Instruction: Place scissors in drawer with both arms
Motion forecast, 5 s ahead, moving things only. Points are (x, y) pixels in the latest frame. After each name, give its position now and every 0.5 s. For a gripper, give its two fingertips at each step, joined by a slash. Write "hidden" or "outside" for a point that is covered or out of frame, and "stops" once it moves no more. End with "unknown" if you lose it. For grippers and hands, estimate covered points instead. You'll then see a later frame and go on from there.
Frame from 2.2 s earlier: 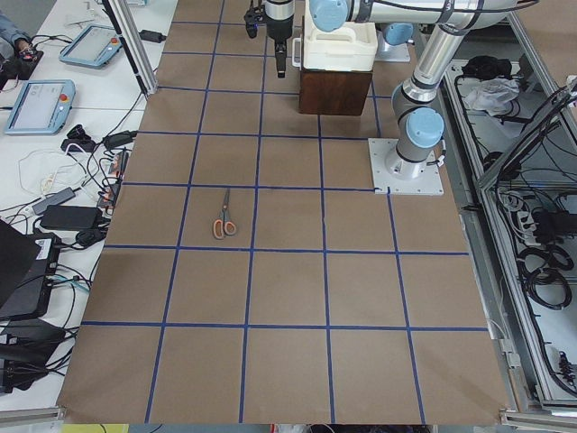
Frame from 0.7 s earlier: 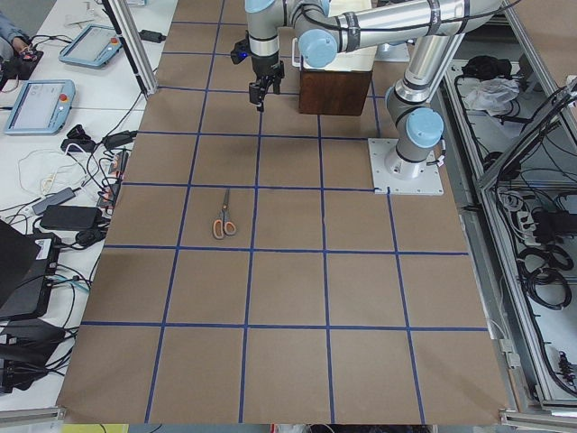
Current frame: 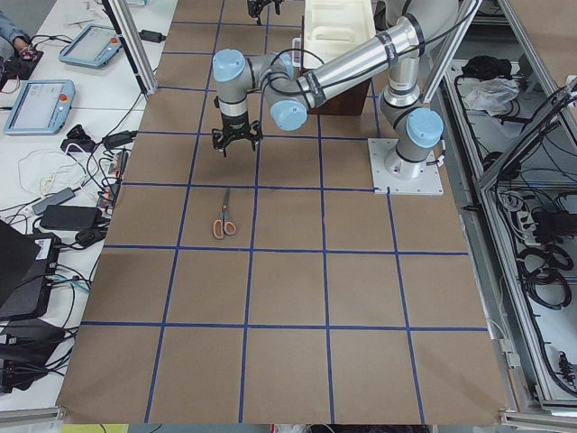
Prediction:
orange-handled scissors: (225, 218) (225, 218) (225, 218) (225, 218) (225, 218) (225, 218) (224, 219) (223, 219) (222, 220) (219, 217) (218, 200)
robot's left gripper: (227, 155)/(253, 150) (212, 186)/(234, 190) (210, 207)/(230, 212) (213, 213)/(234, 214) (219, 212)/(238, 212) (219, 213)/(236, 213) (217, 214)/(232, 215) (219, 216)/(228, 216) (219, 216)/(228, 217) (217, 213)/(226, 214) (214, 195)/(223, 196)
robot's right gripper: (261, 26)/(279, 16) (260, 45)/(280, 37) (262, 55)/(282, 48) (265, 59)/(285, 52) (266, 57)/(285, 50) (264, 51)/(282, 41) (260, 50)/(280, 43) (264, 57)/(284, 51) (271, 57)/(291, 50) (276, 57)/(295, 50) (277, 59)/(296, 51)

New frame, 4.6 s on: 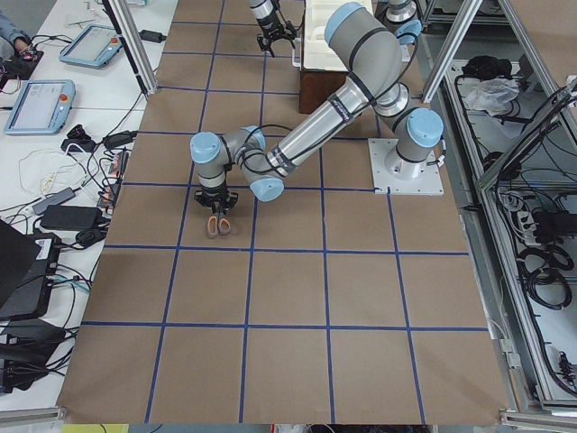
orange-handled scissors: (218, 216) (218, 197) (218, 177) (225, 154) (238, 128) (252, 102) (255, 96) (258, 91) (261, 87) stops
wooden drawer with white handle: (323, 57) (323, 57) (323, 57) (323, 57) (323, 57) (323, 57) (320, 57) (317, 57) (314, 58) (310, 58) (305, 58)
robot's left gripper: (216, 212)/(225, 213) (213, 190)/(222, 192) (215, 171)/(224, 173) (218, 155)/(228, 157) (231, 123)/(241, 125) (249, 100)/(259, 101) (256, 87)/(266, 88) stops
robot's right gripper: (276, 57)/(295, 49) (277, 59)/(296, 51) (278, 60)/(296, 52) (278, 62)/(297, 54) (280, 64)/(298, 55) (281, 65)/(299, 56) (276, 67)/(295, 59) (269, 67)/(288, 61) (266, 67)/(285, 60) (263, 64)/(282, 58) (259, 62)/(279, 55)

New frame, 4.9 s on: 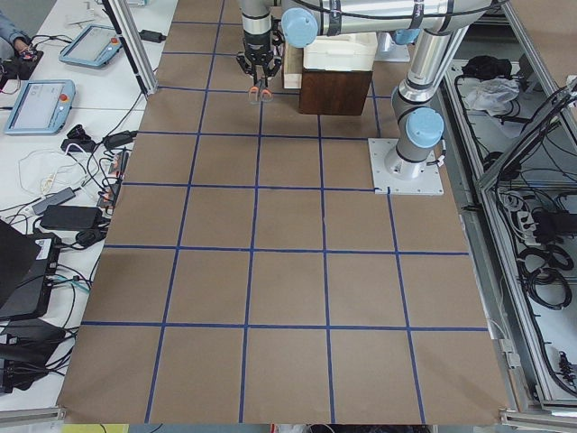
orange-handled scissors: (261, 87) (261, 88) (261, 89) (261, 90) (261, 91) (261, 91) (261, 91) (261, 91) (261, 91) (264, 84) (269, 67)
wooden drawer with white handle: (307, 58) (301, 58) (295, 58) (290, 58) (285, 58) (281, 59) stops
robot's left gripper: (257, 85)/(267, 86) (257, 86)/(266, 87) (257, 87)/(267, 88) (257, 88)/(267, 89) (258, 88)/(267, 89) (258, 89)/(267, 89) (258, 89)/(268, 90) (258, 89)/(268, 90) (258, 89)/(268, 90) (257, 86)/(267, 87) (264, 62)/(273, 63)
robot's right gripper: (260, 62)/(280, 56) (255, 60)/(275, 54) (250, 62)/(269, 55) (245, 63)/(265, 57) (242, 64)/(262, 58) (239, 64)/(259, 58) (234, 61)/(254, 56) (233, 61)/(253, 56) (233, 48)/(253, 43) (236, 22)/(253, 13) outside

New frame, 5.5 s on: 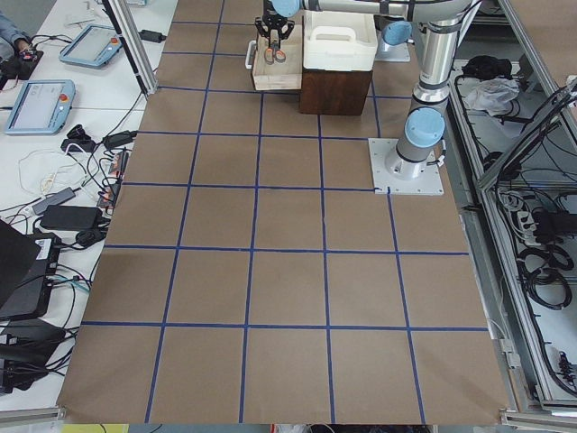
orange-handled scissors: (275, 49) (277, 51) (279, 54) (281, 56) (283, 58) (285, 60) (285, 62) stops
robot's left gripper: (271, 48)/(279, 49) (269, 47)/(277, 48) (273, 51)/(281, 51) (277, 56)/(285, 55) (279, 57)/(287, 57) (281, 58)/(288, 58) (282, 61)/(289, 61) (283, 62)/(290, 62) (281, 62)/(291, 61) (276, 56)/(289, 56) (262, 40)/(276, 41)

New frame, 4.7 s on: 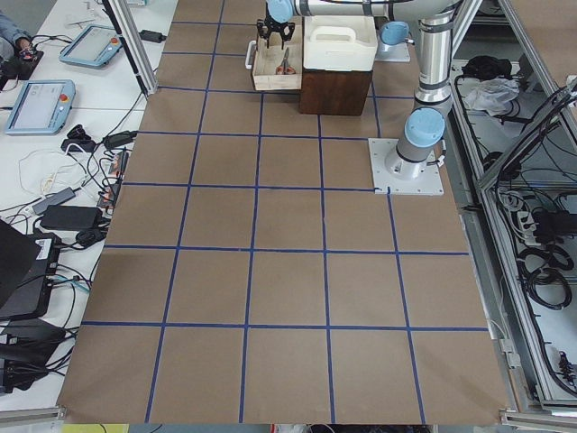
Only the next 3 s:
robot's left gripper: (269, 48)/(282, 50) (260, 36)/(275, 36) (263, 38)/(278, 34) (271, 50)/(282, 40) (273, 62)/(284, 49) (278, 67)/(282, 50) (280, 67)/(282, 50)

